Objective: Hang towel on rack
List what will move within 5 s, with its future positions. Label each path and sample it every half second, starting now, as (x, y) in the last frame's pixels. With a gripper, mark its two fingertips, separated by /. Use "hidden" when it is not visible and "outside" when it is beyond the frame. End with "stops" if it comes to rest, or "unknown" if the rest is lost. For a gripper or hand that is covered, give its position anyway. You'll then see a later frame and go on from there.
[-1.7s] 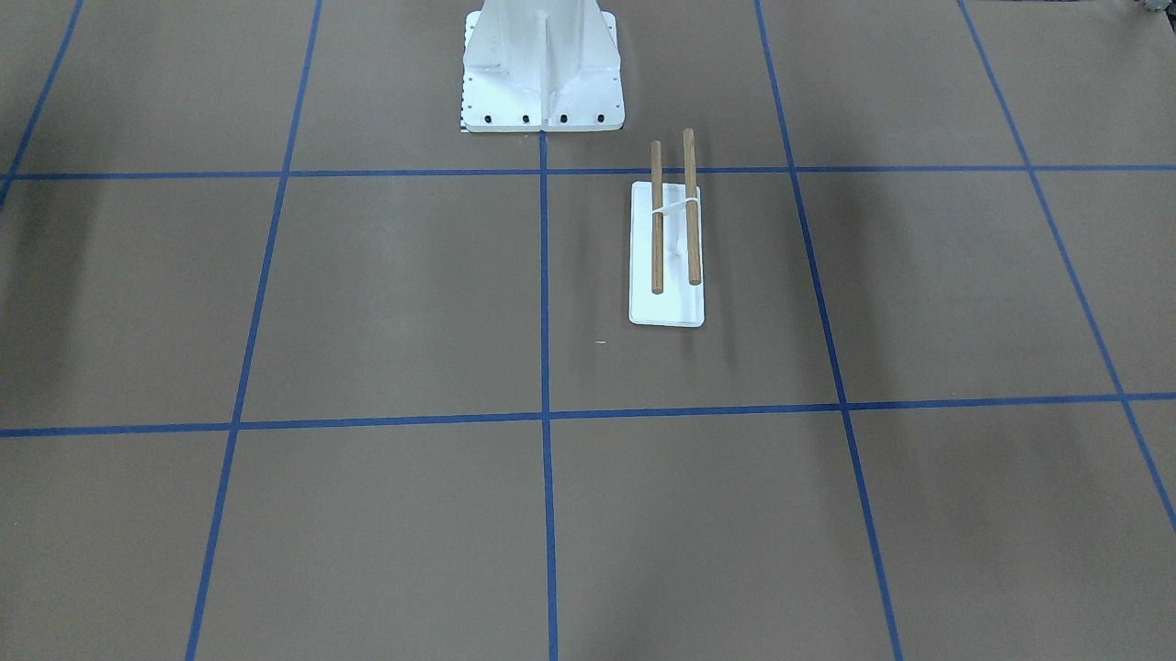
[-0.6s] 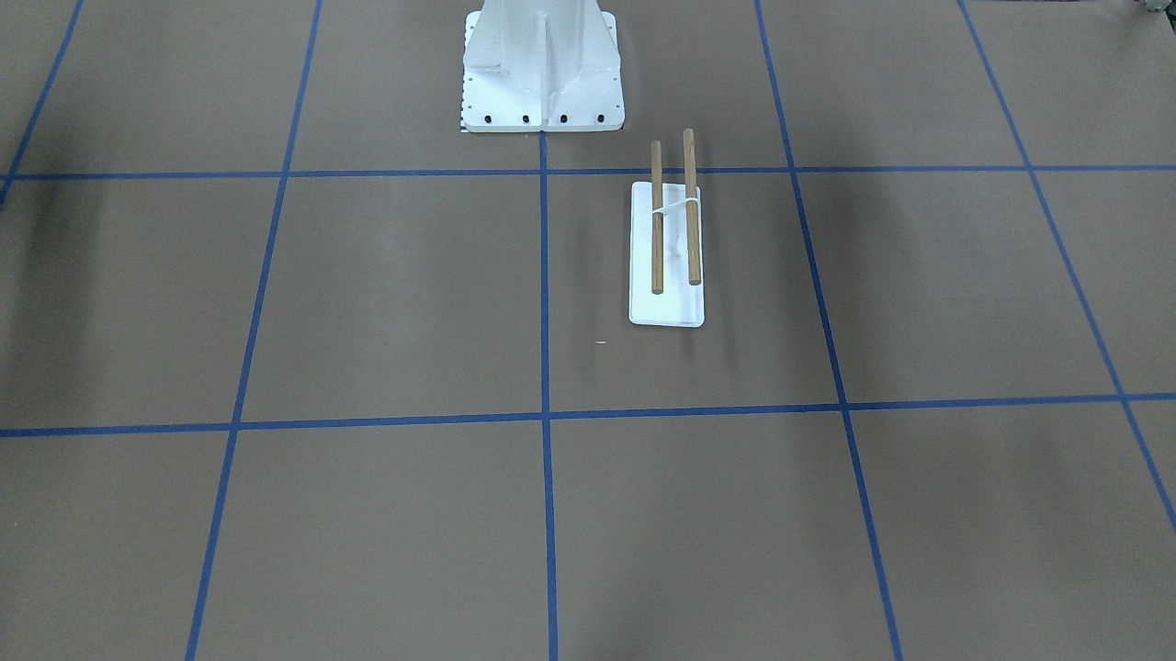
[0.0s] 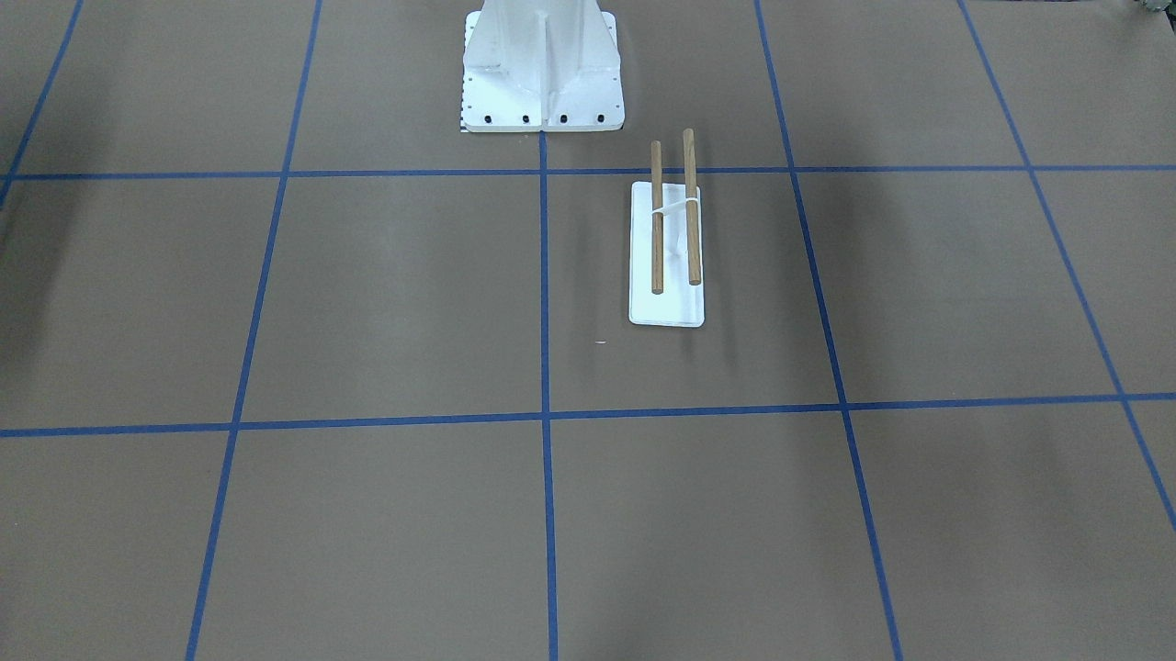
blue and gray towel: hidden hidden hidden hidden hidden hidden (73, 404) (258, 377) (405, 339) (503, 305) (536, 275)
robot's left gripper: outside outside outside outside outside outside outside outside/(1165, 317) (1006, 376)/(950, 377) (817, 357)/(774, 385) (702, 326)/(662, 363)
robot's right gripper: outside outside outside outside outside outside (8, 400)/(4, 402) (266, 370)/(263, 371) (427, 321)/(424, 322) (522, 267)/(519, 267) (565, 240)/(562, 241)

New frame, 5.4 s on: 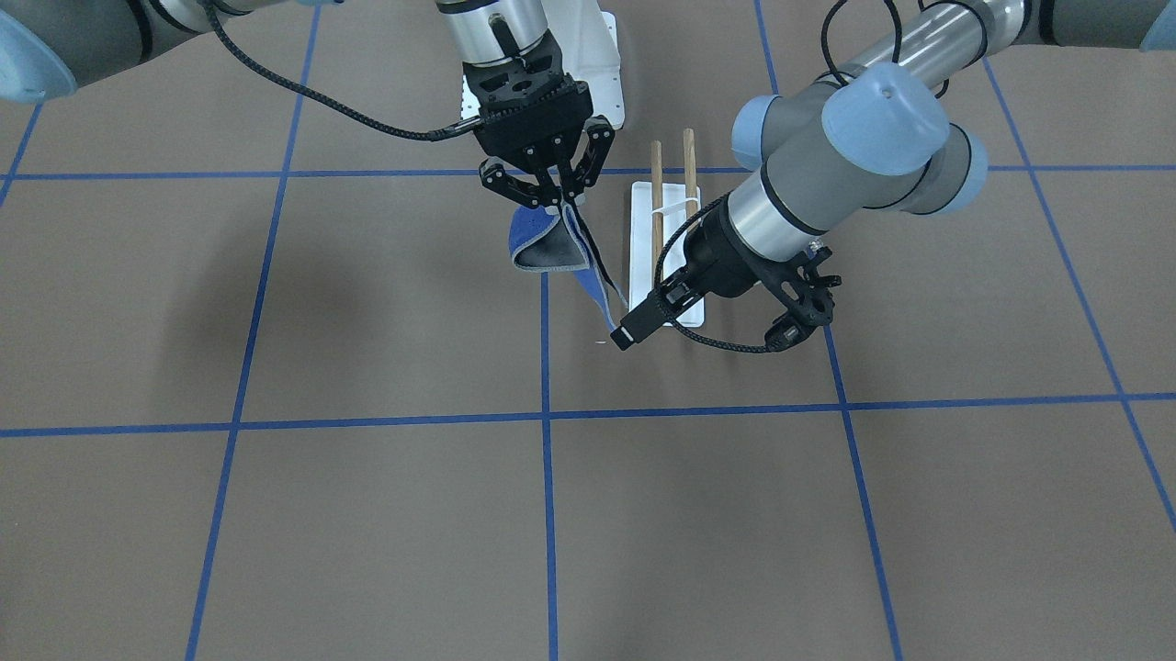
blue and gray towel: (564, 250) (566, 253) (578, 274) (612, 338) (625, 312) (634, 271) (651, 249) (676, 241) (691, 236) (683, 241) (676, 246)
robot's left gripper: (662, 310)/(619, 343) (635, 306)/(602, 327) (613, 315)/(612, 315) (608, 307)/(608, 308) (604, 265)/(603, 265) (644, 208)/(643, 208) (700, 198)/(699, 198) (756, 216)/(756, 216) (774, 238)/(771, 239) (824, 264)/(783, 268) (949, 331)/(895, 328)
robot's right gripper: (578, 229)/(575, 230) (580, 226)/(577, 227) (576, 227)/(572, 228) (548, 204)/(490, 231) (465, 251)/(382, 279) (350, 366)/(261, 388) (247, 429)/(151, 456) (161, 464)/(58, 496) (29, 484)/outside outside outside

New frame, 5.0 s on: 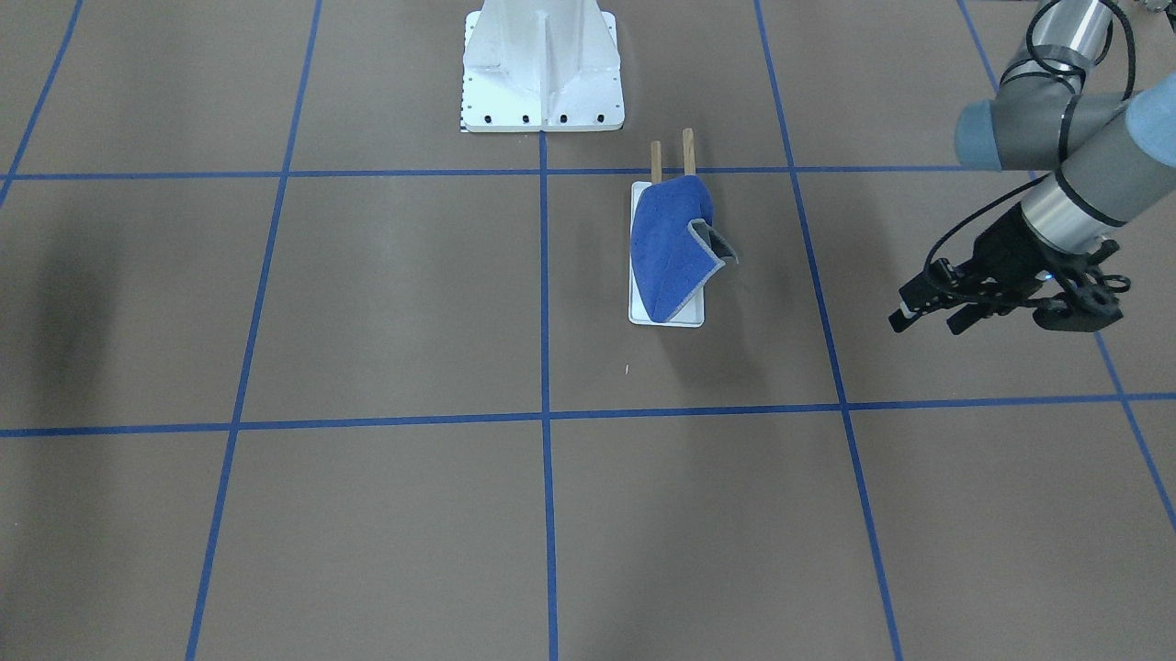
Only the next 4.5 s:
robot's left gripper: (949, 331)/(895, 328) (1125, 359)/(1050, 351) outside outside outside outside stops

